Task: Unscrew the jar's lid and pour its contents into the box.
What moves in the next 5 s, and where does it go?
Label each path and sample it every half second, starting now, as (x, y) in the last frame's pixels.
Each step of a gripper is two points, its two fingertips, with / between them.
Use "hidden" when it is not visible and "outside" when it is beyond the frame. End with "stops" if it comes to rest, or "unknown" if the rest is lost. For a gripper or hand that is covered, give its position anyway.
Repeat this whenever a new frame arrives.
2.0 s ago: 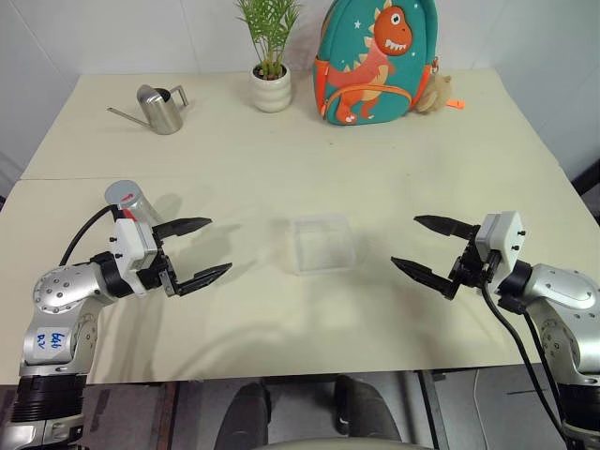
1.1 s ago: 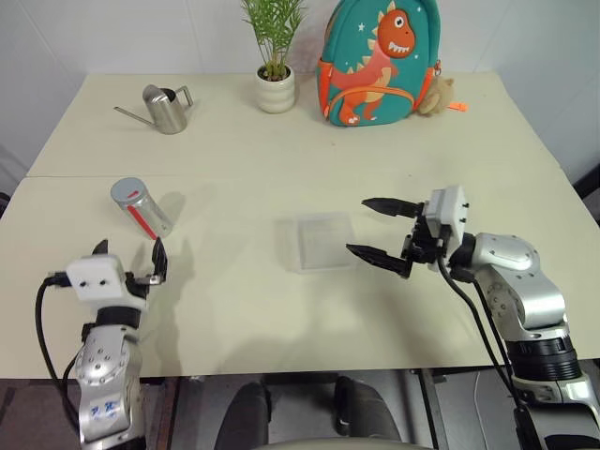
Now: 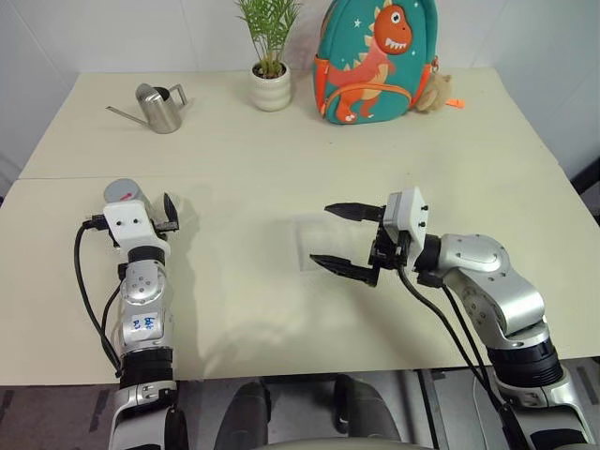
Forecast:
silver jar with red stripe: (139, 211) (167, 189) (224, 193) (247, 210) (257, 216) (272, 240) (272, 241) (265, 230) (259, 220) (260, 217) (258, 221)
gray lid with red arrow: (123, 192) (157, 173) (214, 173) (240, 189) (251, 193) (269, 216) (269, 216) (261, 204) (254, 193) (253, 188) (253, 195)
left gripper: (113, 197)/(166, 192) (152, 181)/(189, 181) (217, 183)/(249, 199) (242, 198)/(265, 224) (255, 202)/(278, 227) (287, 224)/(297, 258) (292, 225)/(298, 260) (287, 213)/(292, 247) (281, 202)/(286, 233) (278, 197)/(286, 227) (278, 202)/(285, 233)
right gripper: (323, 208)/(309, 256) (318, 193)/(299, 241) (279, 158)/(255, 209) (251, 170)/(230, 218) (241, 172)/(226, 208) (241, 199)/(249, 244) (239, 197)/(249, 247) (235, 178)/(238, 232) (231, 159)/(226, 218) (250, 154)/(247, 212) (260, 143)/(256, 203)

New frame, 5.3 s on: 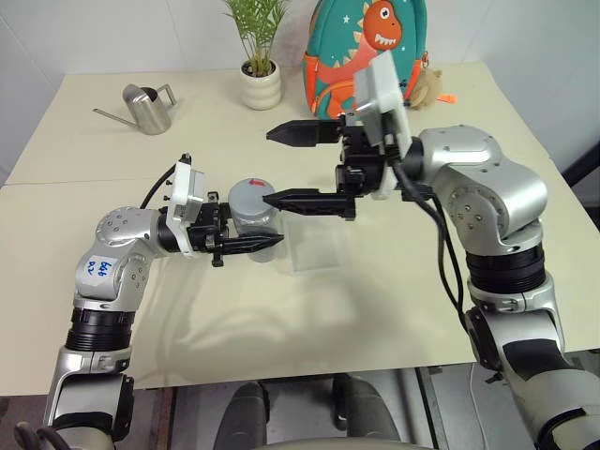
silver jar with red stripe: (257, 224) (258, 222) (259, 220) (258, 222) (259, 222) (259, 222) (260, 222) (249, 218) (244, 212) (245, 208) (255, 191)
gray lid with red arrow: (252, 199) (254, 195) (254, 193) (254, 195) (254, 196) (256, 196) (254, 184) (338, 166) (428, 214) (440, 241) (441, 249)
left gripper: (277, 205)/(284, 237) (278, 202)/(286, 233) (278, 200)/(286, 231) (278, 203)/(285, 233) (278, 204)/(285, 234) (279, 204)/(286, 235) (279, 204)/(287, 235) (267, 201)/(276, 229) (260, 195)/(273, 222) (262, 192)/(273, 217) (270, 176)/(280, 201)
right gripper: (266, 136)/(262, 198) (245, 148)/(240, 209) (258, 147)/(252, 205) (288, 147)/(283, 202) (263, 152)/(260, 207) (247, 160)/(243, 215) (240, 161)/(237, 203) (332, 148)/(319, 176) (427, 202)/(409, 215) (447, 207)/(421, 226) (422, 208)/(400, 240)

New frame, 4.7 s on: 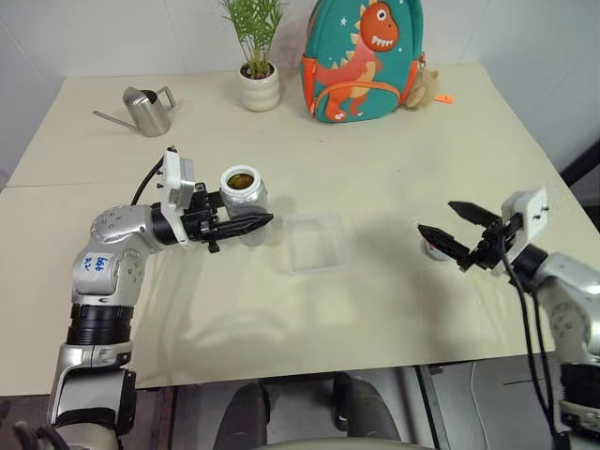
silver jar with red stripe: (246, 206) (261, 180) (290, 156) (322, 147) (336, 147) (327, 167) (337, 172) (346, 162) (304, 160) (223, 157) (105, 195)
gray lid with red arrow: (437, 247) (444, 251) (446, 251) (448, 252) (452, 252) (452, 252) (452, 252) hidden hidden (433, 244) (437, 246)
small brown pellet: hidden hidden hidden hidden (342, 240) (332, 240) (332, 240) (332, 240) (328, 239) (319, 237) (322, 237)
left gripper: (262, 190)/(274, 216) (275, 167)/(285, 191) (299, 151)/(312, 154) (332, 151)/(345, 131) (352, 157)/(364, 145) (343, 178)/(352, 171) (351, 183)/(359, 183) (358, 171)/(367, 175) (315, 172)/(326, 150) (215, 148)/(247, 153) (91, 187)/(126, 185)
right gripper: (448, 202)/(418, 226) (405, 211)/(388, 250) (403, 218)/(384, 258) (404, 213)/(382, 251) (401, 210)/(377, 247) (401, 208)/(376, 245) (393, 205)/(367, 242) (378, 194)/(353, 230) (378, 199)/(355, 235) (384, 204)/(366, 245) (382, 209)/(366, 247)

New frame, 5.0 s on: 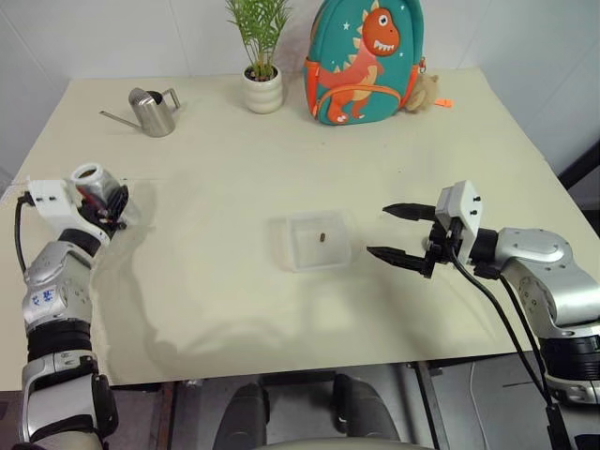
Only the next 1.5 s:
silver jar with red stripe: (105, 195) (100, 208) (105, 217) (102, 219)
left gripper: (91, 187)/(126, 185) (82, 202)/(131, 202) (97, 239)/(137, 256) (142, 247)/(168, 286)

